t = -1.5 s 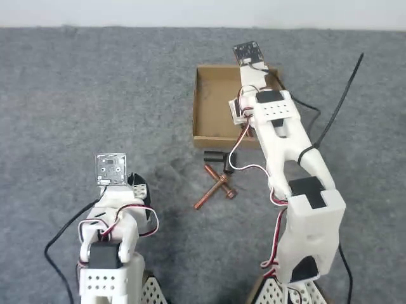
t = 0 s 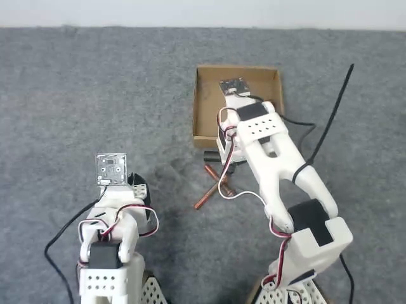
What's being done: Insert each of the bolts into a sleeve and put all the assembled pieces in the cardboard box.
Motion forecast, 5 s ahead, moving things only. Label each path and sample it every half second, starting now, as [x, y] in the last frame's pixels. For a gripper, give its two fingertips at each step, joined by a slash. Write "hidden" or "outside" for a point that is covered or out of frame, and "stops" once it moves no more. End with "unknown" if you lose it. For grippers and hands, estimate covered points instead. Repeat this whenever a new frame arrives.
right gripper: [223, 161]/[242, 156] [224, 161]/[240, 157] [224, 161]/[237, 158] [224, 161]/[235, 158] [238, 157]/[249, 156] [287, 155]/[297, 156] [289, 160]/[300, 161] [290, 162]/[300, 161] [289, 161]/[299, 159] [290, 162]/[300, 159] [292, 163]/[302, 160]

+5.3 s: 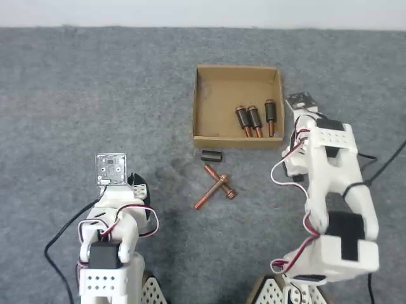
copper bolt: [211, 192] [211, 192] [211, 192] [211, 192] [211, 192] [211, 192] [211, 192] [211, 192] [210, 190] [209, 189] [197, 186]
left gripper: [131, 174]/[135, 174] [131, 174]/[135, 174] [126, 172]/[129, 173] [125, 153]/[129, 154] [165, 154]/[169, 156] [185, 164]/[194, 170] [199, 175]/[212, 186] [206, 180]/[219, 192] [209, 181]/[218, 189] [210, 181]/[216, 187] [197, 177]/[204, 182]
right gripper: [293, 165]/[304, 163] [294, 174]/[305, 173] [302, 171]/[313, 171] stops

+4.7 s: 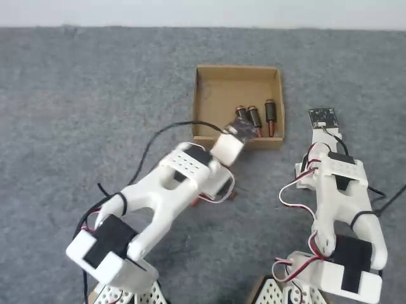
black sleeve: hidden hidden hidden hidden hidden hidden hidden hidden hidden [251, 103] [217, 125]
copper bolt: [209, 189] [190, 183] [171, 177] [159, 173] [160, 172] [159, 171] stops
left gripper: [210, 181]/[216, 187] [189, 175]/[195, 178] [168, 168]/[175, 170] [156, 164]/[163, 164] [157, 163]/[164, 163] [156, 162]/[163, 162] stops
right gripper: [304, 170]/[315, 170] [304, 170]/[315, 170] [304, 170]/[315, 170] [304, 170]/[315, 170] [304, 170]/[315, 170] [304, 170]/[315, 170] [306, 162]/[316, 162] [308, 136]/[319, 135] [296, 104]/[307, 103] [245, 104]/[257, 101] [211, 126]/[223, 123]

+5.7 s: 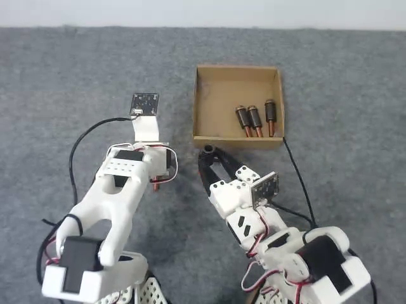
black sleeve: [209, 151] [193, 168] [193, 168] [193, 168] [193, 168] [194, 167] [195, 166] hidden hidden hidden hidden
copper bolt: [157, 170] [157, 170] [151, 147] [144, 124] [152, 112] [180, 120] [186, 130] [190, 136] [191, 140] [192, 146] [193, 153]
left gripper: [154, 161]/[161, 161] [154, 161]/[161, 161] [148, 137]/[156, 137] [140, 115]/[148, 114] [146, 106]/[156, 105] [174, 115]/[185, 116] [180, 125]/[190, 126] [185, 131]/[194, 132] [186, 135]/[196, 136] [187, 141]/[197, 143] [188, 149]/[198, 151]
right gripper: [203, 154]/[214, 149] [188, 172]/[199, 166] [188, 171]/[199, 166] [188, 171]/[199, 165] [188, 171]/[199, 165] [189, 170]/[200, 165] [190, 169]/[201, 163] stops

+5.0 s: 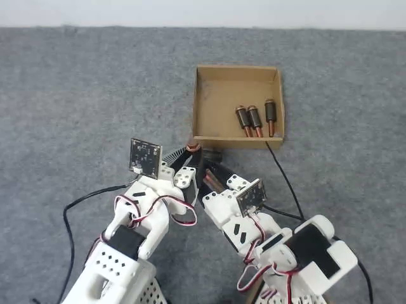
black sleeve: hidden hidden [199, 162] [199, 162] [199, 162] [203, 160] [220, 144] [241, 109] [238, 89] [233, 87] hidden
copper bolt: [193, 153] [194, 158] [198, 162] [199, 163] [199, 163] [203, 161] [220, 146] [241, 111] [239, 92] [234, 91] hidden
left gripper: [188, 149]/[198, 151] [189, 154]/[199, 156] [190, 153]/[216, 159] [190, 153]/[220, 160] [175, 146]/[205, 152] [143, 149]/[159, 152] [120, 158]/[124, 157] [116, 164]/[120, 164] stops
right gripper: [192, 167]/[202, 161] [192, 167]/[202, 161] [193, 166]/[204, 160] [193, 165]/[204, 160] [194, 165]/[205, 160] [198, 163]/[209, 157] [213, 146]/[226, 142] [234, 109]/[248, 106] [232, 88]/[245, 86] [226, 87]/[239, 84] [226, 98]/[237, 95]

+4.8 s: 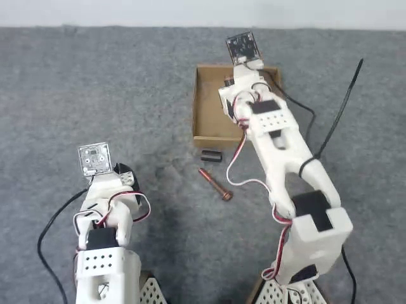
black sleeve: [230, 88] hidden hidden hidden hidden hidden [232, 118] [232, 118] [232, 118] hidden hidden
copper bolt: [232, 94] hidden [232, 121] [233, 122] hidden hidden [233, 122] [233, 122] [233, 122] hidden hidden
right gripper: [225, 89]/[237, 86] [225, 109]/[237, 106] [224, 119]/[237, 115] [223, 118]/[238, 114] [220, 132]/[236, 127] [223, 156]/[237, 148] [229, 180]/[240, 167] [223, 182]/[226, 165] [213, 167]/[215, 149] [211, 162]/[212, 150] [213, 159]/[214, 148]

